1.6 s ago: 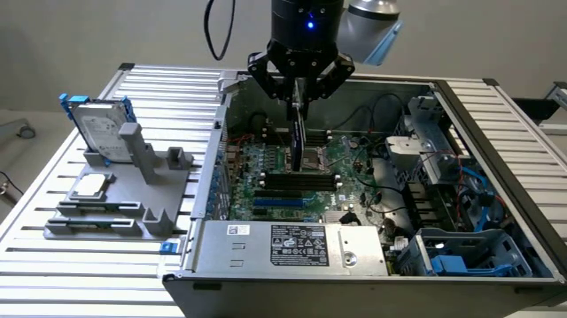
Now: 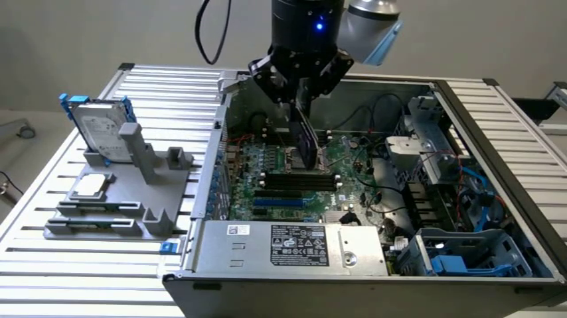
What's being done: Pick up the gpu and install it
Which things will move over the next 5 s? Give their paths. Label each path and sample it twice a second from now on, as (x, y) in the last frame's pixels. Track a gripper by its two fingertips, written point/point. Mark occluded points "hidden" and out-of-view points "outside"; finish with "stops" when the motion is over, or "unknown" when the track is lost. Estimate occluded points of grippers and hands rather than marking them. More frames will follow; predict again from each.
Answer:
graphics card with black cooler: (298, 128) (297, 127) (297, 125) (296, 124) (295, 123) (294, 122) (293, 121) stops

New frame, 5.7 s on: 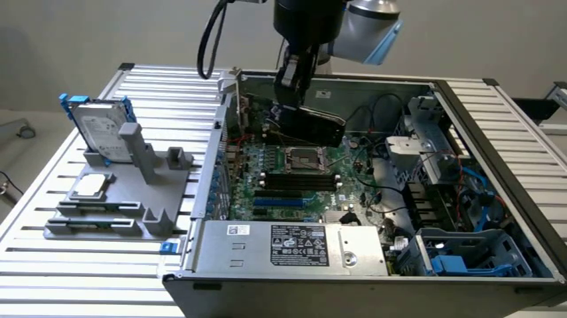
graphics card with black cooler: (291, 117) (293, 120) (293, 123) (293, 129) (292, 135) (292, 140) (291, 146) (291, 151) (290, 158) (289, 166) (287, 170)
gripper: (293, 110)/(290, 117) (295, 111)/(292, 118) (298, 112)/(296, 120) (298, 116)/(297, 123) (297, 121)/(296, 129) (295, 128)/(294, 136) (294, 135)/(294, 143) (294, 142)/(294, 150) (293, 149)/(294, 157) (293, 157)/(293, 165) (291, 162)/(291, 170)

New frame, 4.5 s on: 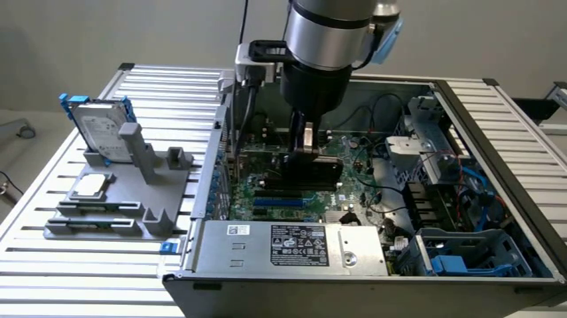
graphics card with black cooler: (289, 166) (287, 170) (286, 174) (284, 178) (282, 181) stops
gripper: (293, 157)/(293, 165) (291, 162)/(291, 170) (289, 165)/(289, 173) (287, 168)/(288, 177) (286, 171)/(286, 180) (285, 172)/(285, 181) stops

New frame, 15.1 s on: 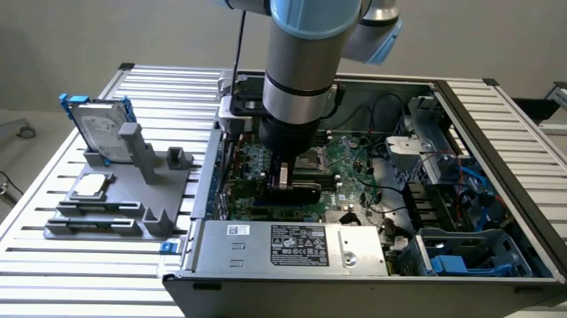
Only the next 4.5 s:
gripper: (276, 184)/(276, 192) (276, 181)/(276, 194) (276, 175)/(276, 194) (276, 169)/(276, 188) (276, 164)/(276, 180) (276, 165)/(276, 172) stops

